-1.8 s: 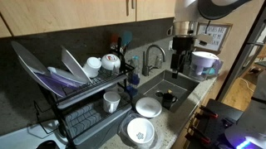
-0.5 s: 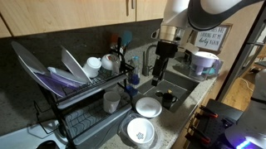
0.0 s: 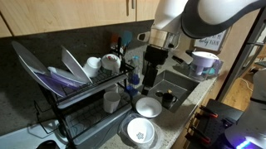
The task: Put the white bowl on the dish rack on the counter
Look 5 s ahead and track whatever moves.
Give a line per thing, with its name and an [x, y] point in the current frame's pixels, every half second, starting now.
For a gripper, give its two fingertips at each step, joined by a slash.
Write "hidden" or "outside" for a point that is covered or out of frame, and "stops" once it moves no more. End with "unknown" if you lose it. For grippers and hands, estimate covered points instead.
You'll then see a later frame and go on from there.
gripper: [144, 85]/[144, 94] [127, 80]/[128, 91] [108, 73]/[104, 85] [98, 69]/[91, 81] [98, 69]/[90, 81] [95, 64]/[86, 73] [91, 65]/[82, 75] [87, 61]/[77, 69] [84, 64]/[73, 73] [81, 68]/[76, 72] [80, 68]/[78, 70]

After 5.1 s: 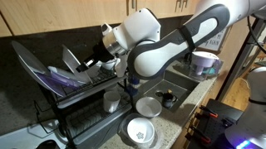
gripper: [80, 68]/[78, 70] [80, 68]/[78, 69] [80, 66]/[78, 68] [80, 64]/[78, 65] [80, 64]/[78, 65] [78, 63]/[76, 65] [75, 61]/[73, 62] [74, 59]/[72, 61] [74, 59]/[71, 60] [74, 64]/[72, 65] [74, 64]/[73, 66]

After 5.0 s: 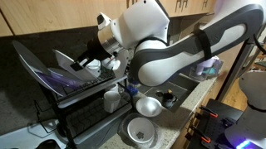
white shallow bowl: [74, 66] [74, 66] [74, 66] [76, 68] [78, 69] [80, 70] [81, 70] [83, 71] [85, 73] [88, 75] [89, 76]
gripper: [74, 64]/[73, 66] [74, 63]/[72, 65] [74, 63]/[72, 65] [76, 64]/[74, 67] [79, 66]/[77, 69] [80, 67]/[78, 70] [82, 68]/[80, 71] [84, 69]/[82, 71] [86, 72]/[84, 75] [88, 74]/[87, 77] [90, 76]/[89, 79]

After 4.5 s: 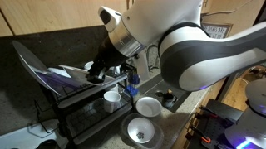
white shallow bowl: [88, 75] [90, 76] [91, 76] [93, 76] [96, 76] [98, 76] [99, 76] [101, 76] [103, 76] stops
gripper: [89, 74]/[88, 78] [90, 76]/[89, 79] [92, 77]/[92, 80] [95, 77]/[94, 80] [98, 77]/[97, 80] [99, 76]/[99, 80] [101, 76]/[101, 79] [103, 76]/[103, 79] [105, 76]/[104, 80] stops

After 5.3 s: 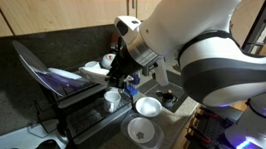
white shallow bowl: [106, 77] [109, 77] [111, 77] [114, 77] [116, 77] [118, 77] [120, 77] [122, 77] [125, 77] [128, 77] [130, 77]
gripper: [107, 77]/[107, 80] [109, 77]/[109, 81] [111, 77]/[111, 81] [113, 78]/[112, 81] [115, 78]/[114, 81] [116, 78]/[116, 82] [119, 78]/[119, 82] [121, 79]/[121, 82] [124, 79]/[124, 82] [127, 78]/[126, 82] [129, 79]/[128, 82]

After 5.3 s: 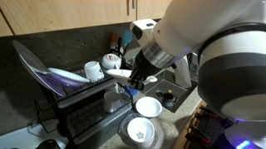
white shallow bowl: [131, 77] [134, 79] [139, 83] [142, 84] [145, 86] [147, 88] [148, 91] [148, 93] [146, 94] [145, 96] [145, 98]
gripper: [130, 79]/[129, 82] [132, 80]/[132, 83] [137, 83]/[136, 87] [139, 84]/[139, 87] [142, 85]/[142, 88] [143, 87]/[143, 90] [144, 89]/[144, 92] [144, 91]/[144, 94] [143, 92]/[143, 95] [142, 94]/[142, 96] [142, 96]/[141, 98]

